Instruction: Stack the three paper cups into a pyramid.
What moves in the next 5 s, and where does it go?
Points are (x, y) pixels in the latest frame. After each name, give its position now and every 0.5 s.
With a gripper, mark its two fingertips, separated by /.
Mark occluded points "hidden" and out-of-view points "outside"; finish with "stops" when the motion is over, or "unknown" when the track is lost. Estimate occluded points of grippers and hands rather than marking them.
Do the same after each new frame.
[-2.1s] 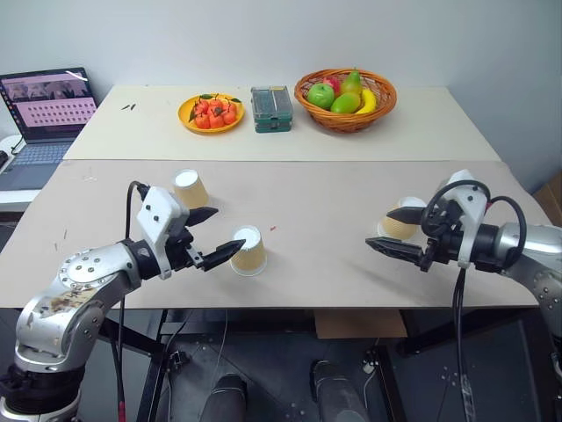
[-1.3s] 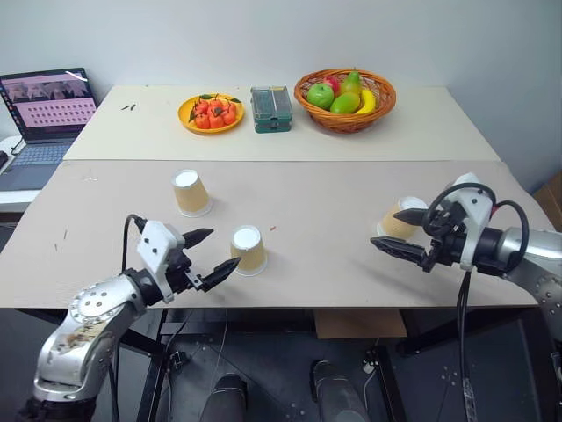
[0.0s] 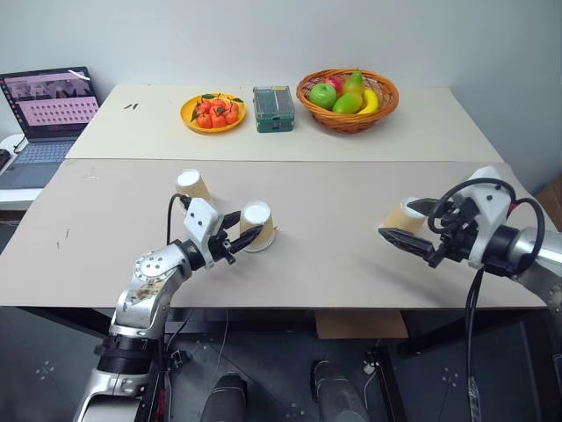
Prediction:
tan paper cup: (256, 226) (289, 214) (300, 213) (307, 217) (311, 220) stops
tan paper cup: (191, 193) (198, 191) (197, 191) (195, 192) (193, 193) (193, 193) (194, 192) (198, 191) (198, 191) (226, 206) (253, 218)
left gripper: (245, 212)/(263, 225) (279, 197)/(295, 212) (287, 158)/(305, 177) (288, 116)/(309, 139) (246, 90)/(276, 107) (175, 143)/(213, 148) (165, 189)/(201, 192) (171, 183)/(204, 185) (184, 177)/(211, 175) (218, 185)/(240, 197) (250, 190)/(266, 214)
right gripper: (406, 204)/(378, 229) (409, 202)/(379, 227) (408, 203)/(376, 226) (407, 202)/(375, 224) (396, 202)/(367, 225) (377, 201)/(354, 227) (375, 192)/(353, 220) (378, 183)/(355, 212) (379, 177)/(354, 206) (383, 178)/(356, 206) (387, 178)/(358, 207)

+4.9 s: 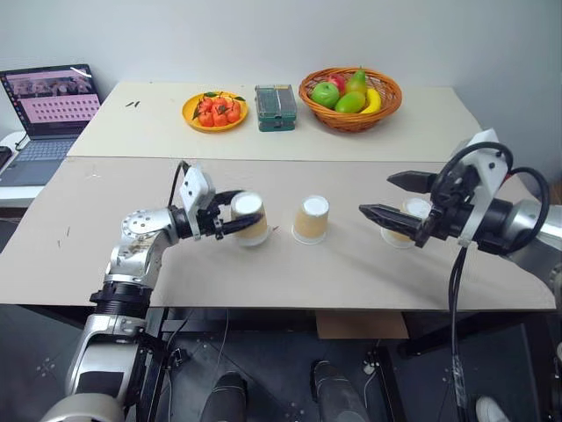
tan paper cup: (249, 219) (268, 212) (283, 215) (282, 220) (282, 220) (278, 220) (276, 220) (275, 220) (275, 220) (274, 220) (269, 220)
tan paper cup: (407, 224) (407, 224) (407, 224) (407, 224) (407, 224) (406, 224) (404, 222) (401, 221) (400, 220) (393, 207) (363, 162)
left gripper: (245, 191)/(263, 215) (268, 185)/(281, 210) (287, 189)/(299, 215) (291, 190)/(301, 221) (296, 156)/(308, 187) (278, 131)/(289, 167) (270, 158)/(281, 195) (261, 185)/(274, 222) (245, 189)/(258, 228) (229, 198)/(244, 235) (211, 216)/(226, 254)
right gripper: (386, 178)/(358, 207) (387, 178)/(359, 207) (393, 177)/(362, 205) (395, 176)/(364, 203) (399, 173)/(367, 202) (406, 187)/(375, 211) (418, 202)/(387, 218) (429, 216)/(399, 226) (416, 205)/(387, 215) (404, 187)/(381, 201) (373, 132)/(348, 160)

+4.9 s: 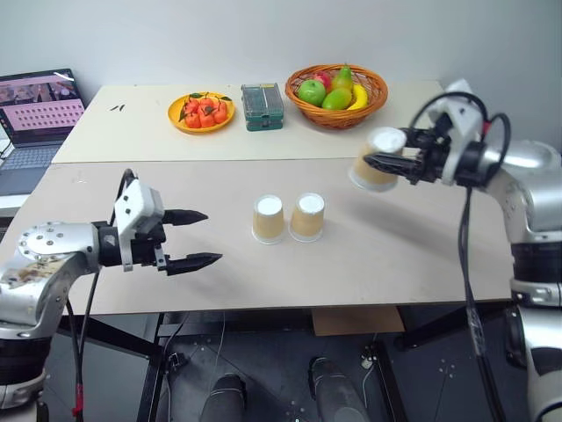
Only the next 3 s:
tan paper cup: (378, 160) (315, 170) (292, 184) (290, 187) (290, 188) (294, 189) (288, 189)
left gripper: (208, 217)/(223, 255) (218, 214)/(235, 252) (220, 212)/(237, 250) (221, 215)/(238, 253) (221, 216)/(239, 254) (213, 205)/(234, 239) (209, 203)/(234, 234)
right gripper: (389, 131)/(363, 157) (318, 140)/(298, 173) (293, 154)/(276, 188) (286, 156)/(271, 189) (287, 147)/(273, 179) (382, 171)/(361, 195) (421, 207)/(400, 228)

